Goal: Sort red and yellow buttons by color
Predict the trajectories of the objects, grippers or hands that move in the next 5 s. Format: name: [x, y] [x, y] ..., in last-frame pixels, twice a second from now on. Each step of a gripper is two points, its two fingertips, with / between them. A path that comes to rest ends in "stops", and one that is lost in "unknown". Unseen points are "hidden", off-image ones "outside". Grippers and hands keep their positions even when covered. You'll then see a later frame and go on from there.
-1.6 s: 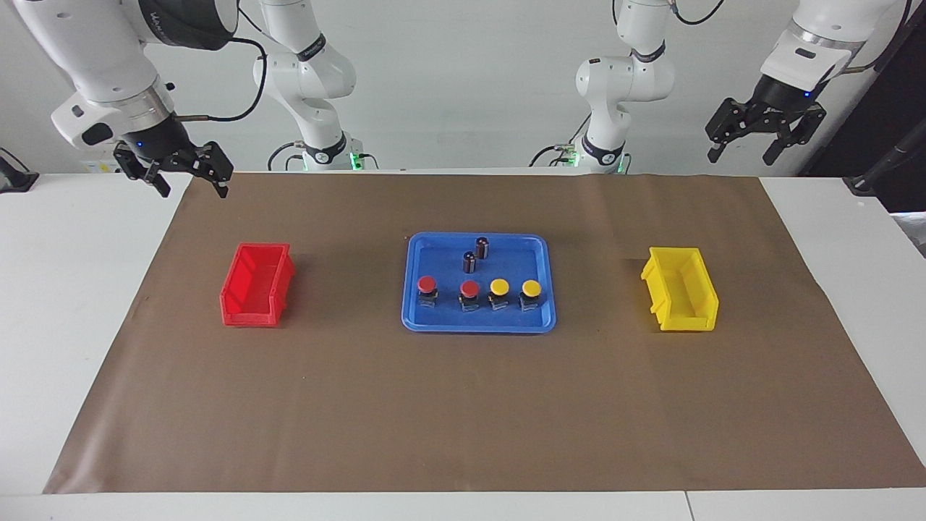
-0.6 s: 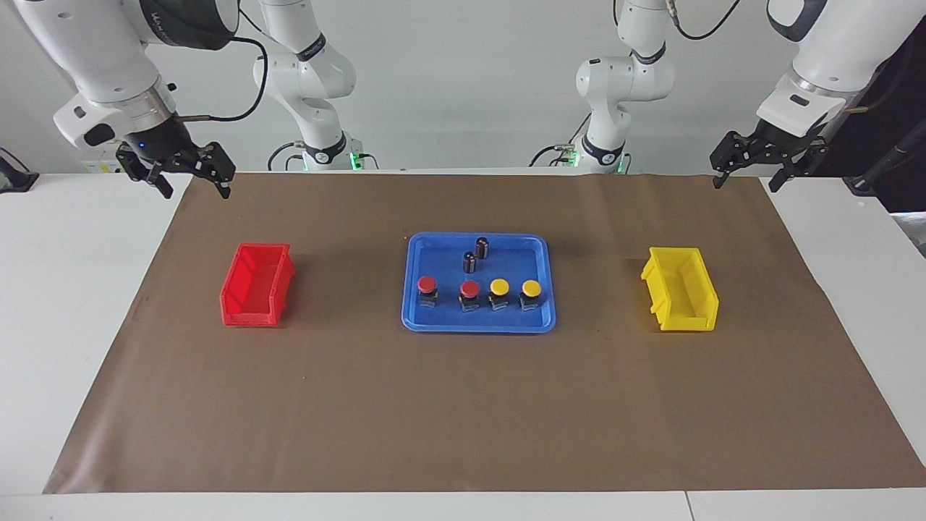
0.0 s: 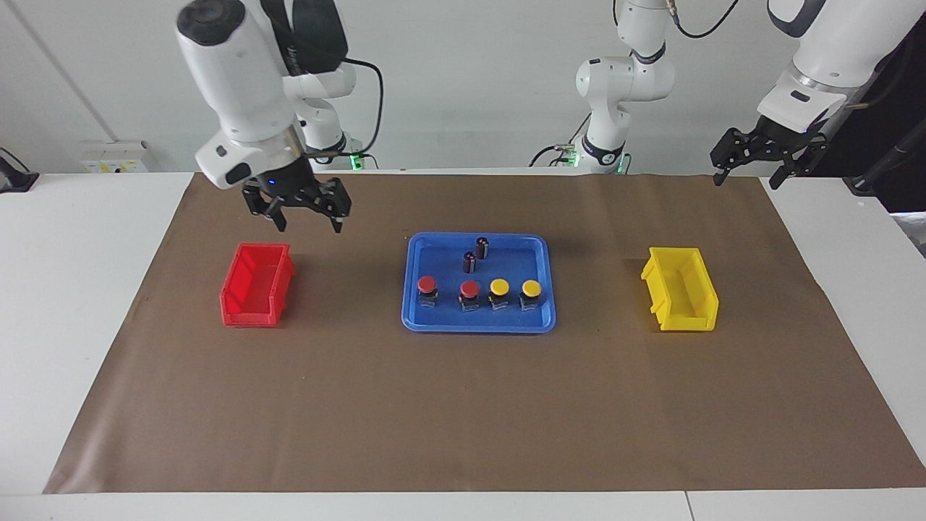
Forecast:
red button: [427, 291] [427, 291] [427, 291] [427, 291] [426, 291] [355, 266] [308, 258] [276, 260] [256, 262] stops
yellow button: [531, 294] [531, 294] [531, 294] [531, 294] [531, 294] [531, 294] [531, 294] [531, 294] [531, 294] [531, 292] [569, 284]
robot's left gripper: [721, 182]/[773, 185] [723, 178]/[775, 181] [715, 179]/[766, 182] [711, 180]/[762, 182] [715, 186]/[762, 182] [697, 213]/[745, 212] [514, 254]/[553, 252] [507, 278]/[540, 276] [516, 290]/[546, 288] [521, 294]/[538, 293] [552, 274]/[570, 273]
robot's right gripper: [295, 233]/[346, 235] [398, 283]/[442, 285] [408, 290]/[443, 290] [410, 289]/[439, 289] [415, 288]/[433, 288] [358, 271]/[378, 271] [241, 235]/[262, 235] [231, 247]/[251, 246] [244, 259]/[263, 258] [249, 265]/[267, 263] [246, 265]/[269, 263]

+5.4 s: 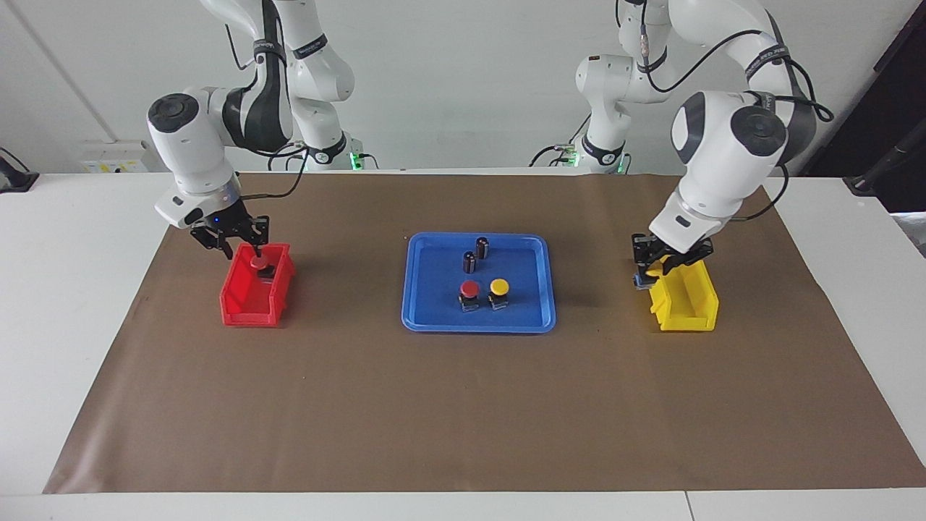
red button: [469, 295] [469, 295] [469, 295] [469, 295] [469, 295] [469, 295] [466, 295] [401, 290] [289, 269] [242, 266] [247, 284]
yellow button: [647, 276] [683, 278] stops
robot's left gripper: [642, 271]/[662, 272] [690, 272]/[709, 274] [679, 275]/[697, 277] [670, 277]/[690, 278] [672, 268]/[703, 271] [697, 241]/[743, 245] [716, 213]/[768, 217] [666, 246]/[714, 249] [553, 270]/[596, 268] [495, 274]/[535, 272] [480, 291]/[516, 288]
robot's right gripper: [231, 257]/[258, 255] [317, 262]/[356, 262] [416, 285]/[453, 287] [444, 287]/[478, 290] [448, 295]/[481, 296] [447, 295]/[480, 296] [453, 296]/[477, 296] [416, 294]/[434, 296] [251, 259]/[272, 258] [223, 265]/[243, 264] [233, 289]/[252, 288]

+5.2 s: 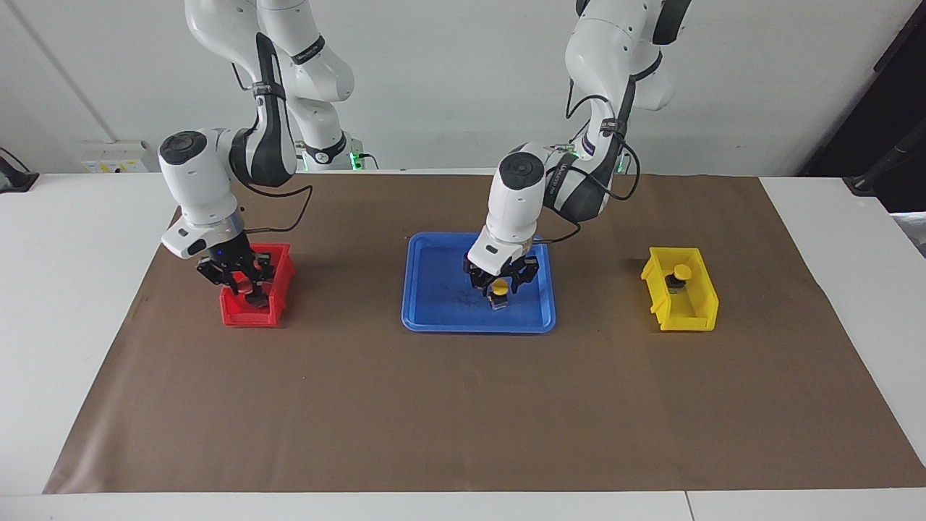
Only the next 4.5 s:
yellow button: [498, 294] [503, 288] [589, 291] [680, 294] [694, 301] stops
robot's left gripper: [483, 294]/[513, 291] [494, 291]/[511, 289] [579, 271]/[599, 270] [704, 286]/[724, 287] [689, 296]/[707, 297] [681, 299]/[700, 300] [687, 299]/[706, 300] [681, 299]/[704, 301] [680, 298]/[710, 300] [699, 273]/[746, 277]
robot's right gripper: [238, 294]/[257, 292] [241, 294]/[260, 292] [233, 292]/[258, 290] [206, 270]/[245, 267] [153, 189]/[209, 188] [147, 182]/[203, 181] stops

